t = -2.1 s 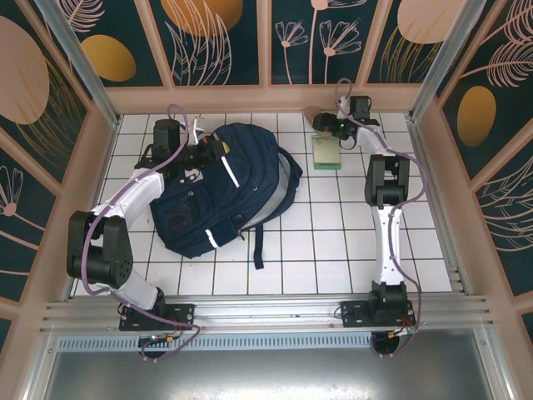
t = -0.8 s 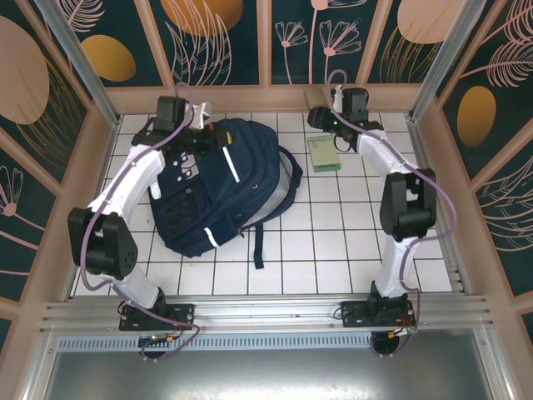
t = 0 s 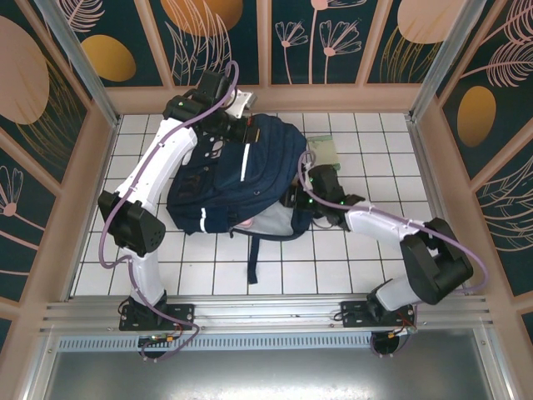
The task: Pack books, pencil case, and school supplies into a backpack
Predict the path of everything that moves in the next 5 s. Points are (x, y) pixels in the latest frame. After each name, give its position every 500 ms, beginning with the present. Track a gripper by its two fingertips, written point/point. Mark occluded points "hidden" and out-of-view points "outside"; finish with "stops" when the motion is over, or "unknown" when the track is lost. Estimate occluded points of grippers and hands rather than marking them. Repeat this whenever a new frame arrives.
navy backpack: (237, 177) (239, 187) (234, 191) (232, 193) (233, 194) (233, 194) (233, 195) (235, 197) (233, 196) (231, 194) (228, 193)
tan pencil case: (293, 182) hidden hidden hidden (259, 206) (259, 205) (258, 204) (260, 196) (256, 186) hidden hidden
robot's left gripper: (258, 135)/(258, 135) (256, 157)/(256, 158) (247, 163)/(248, 163) (225, 155)/(239, 159) (259, 174)/(276, 183) (262, 179)/(271, 184) (263, 182)/(263, 182) (245, 159)/(246, 159) (236, 154)/(236, 155) (234, 149)/(235, 149) (231, 146)/(231, 146)
robot's right gripper: (281, 197)/(295, 196) (265, 215)/(278, 214) (276, 212)/(287, 209) (261, 218)/(270, 212) (255, 221)/(263, 215) (255, 220)/(263, 215) (255, 220)/(264, 215) (259, 215)/(269, 210) (251, 199)/(264, 192) (229, 180)/(244, 178) (221, 188)/(239, 183)

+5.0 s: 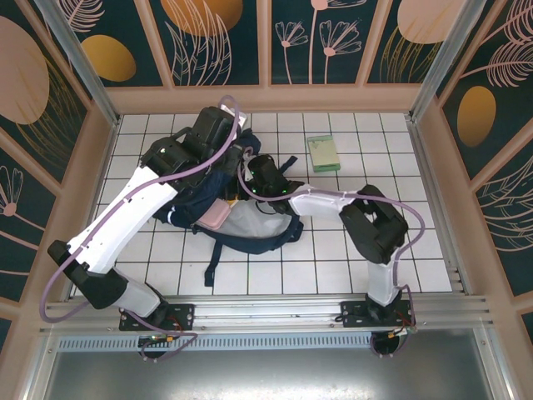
green notebook: (324, 153) (324, 153) (324, 153) (324, 153) (324, 154) (324, 154) (323, 155) (320, 157) (318, 157) (312, 157) (310, 155)
robot's left gripper: (231, 146)/(231, 146) (238, 153)/(239, 153) (268, 157)/(284, 164) (312, 131)/(328, 134) (307, 134)/(322, 133) (309, 149)/(323, 145) (313, 151)/(326, 146) (306, 153)/(321, 148) (303, 153)/(317, 147) stops
robot's right gripper: (221, 188)/(239, 183) (276, 176)/(293, 173) (337, 160)/(352, 170) (336, 160)/(345, 174) (338, 151)/(347, 166) (335, 140)/(346, 151) (325, 143)/(335, 153) (323, 147)/(332, 157) (321, 148)/(329, 158) (318, 152)/(324, 160) (320, 155)/(321, 157)

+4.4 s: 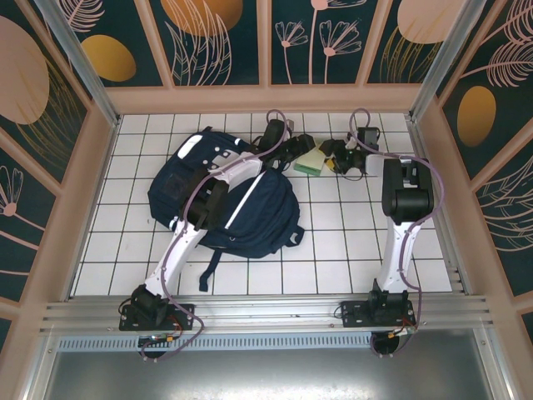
green notebook: (312, 157) (310, 155) (309, 153) (312, 153) (316, 154) (319, 155) (319, 157) (309, 152) (300, 148) (303, 161) (306, 173)
robot's left gripper: (305, 151)/(316, 144) (303, 151)/(314, 144) (303, 151)/(314, 145) (295, 154)/(311, 146) (292, 157)/(307, 144) (299, 159)/(305, 151) (303, 154)/(305, 151) (302, 142)/(305, 140) (285, 139)/(287, 137) (281, 151)/(284, 150) (262, 156)/(270, 154)
robot's right gripper: (318, 150)/(324, 160) (320, 156)/(321, 158) (318, 150)/(319, 151) (318, 163)/(319, 163) (329, 161)/(329, 161) (328, 160)/(328, 160) (325, 160)/(325, 165) (332, 147)/(339, 164) (316, 144)/(325, 156) (306, 154)/(307, 160) (319, 167)/(320, 169)

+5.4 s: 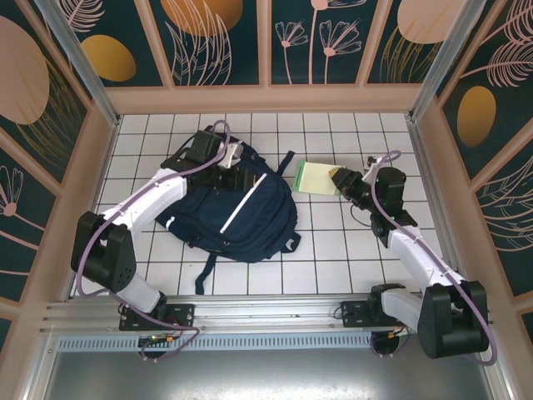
navy backpack: (224, 198) (224, 198) (225, 198) (225, 196) (229, 192) (230, 192) (229, 189) (228, 187) (229, 190) (233, 195) (234, 194)
green notebook: (319, 179) (317, 188) (318, 189) (316, 190) (282, 199) hidden hidden hidden hidden hidden hidden
robot's left gripper: (242, 182)/(254, 182) (253, 199)/(264, 199) (259, 198)/(260, 198) (242, 165)/(242, 165) (225, 147)/(225, 147) (226, 147)/(227, 147) (218, 142)/(218, 142) (215, 141)/(216, 141) (217, 150)/(218, 150) (249, 178)/(252, 178) (231, 184)/(244, 184)
robot's right gripper: (331, 174)/(333, 175) (329, 182)/(331, 183) (329, 184)/(331, 186) (331, 184)/(333, 185) (294, 194)/(296, 195) (248, 178)/(250, 180) (217, 176)/(226, 182) (227, 177)/(243, 184) (279, 179)/(294, 187) (312, 169)/(326, 179) (294, 166)/(309, 172)

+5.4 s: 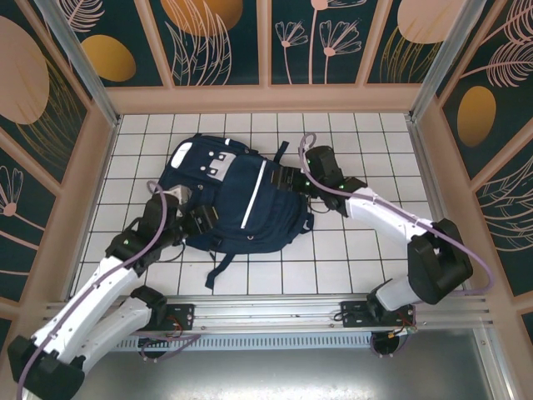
navy backpack: (236, 194) (241, 188) (245, 181) stops
robot's left gripper: (198, 219)/(214, 213) (189, 251)/(203, 240) (193, 222)/(209, 213) (203, 203)/(217, 198) (206, 219)/(219, 217) (208, 224)/(219, 222) (216, 219)/(217, 219) (215, 214)/(216, 213) (216, 215)/(217, 215) (217, 220)/(218, 220) (219, 226)/(220, 226)
robot's right gripper: (275, 178)/(294, 179) (268, 173)/(287, 175) (274, 177)/(292, 180) (287, 171)/(304, 174) (288, 175)/(306, 178) (288, 180)/(305, 183) (288, 185)/(305, 187) (291, 191)/(311, 197) (295, 218)/(307, 228) (292, 215)/(294, 217) (287, 218)/(287, 218)

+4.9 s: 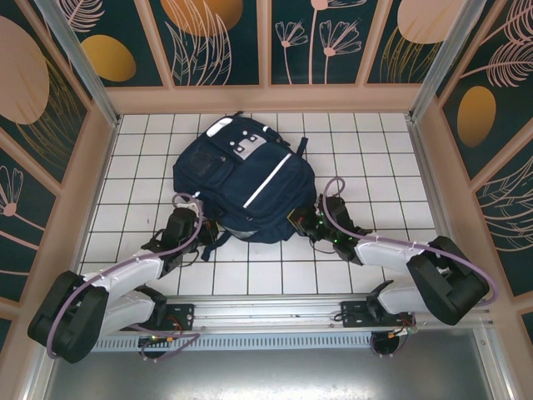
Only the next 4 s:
navy backpack: (245, 178) (242, 179) (239, 180) (235, 180) (230, 176) (226, 178) (238, 182) (254, 186) (269, 191)
robot's left gripper: (217, 226)/(218, 225) (231, 234)/(231, 234) (233, 239)/(234, 239) (226, 236)/(227, 236) (225, 237)/(226, 237) (224, 240)/(225, 240) (225, 231)/(225, 231) (241, 234)/(241, 234) (240, 242)/(241, 242)
robot's right gripper: (288, 217)/(288, 217) (287, 218)/(287, 218) (266, 220)/(272, 223) (255, 196)/(271, 195) (281, 144)/(297, 152) (264, 156)/(267, 158) (300, 168)/(301, 169) (321, 181)/(321, 182) (321, 172)/(334, 186)

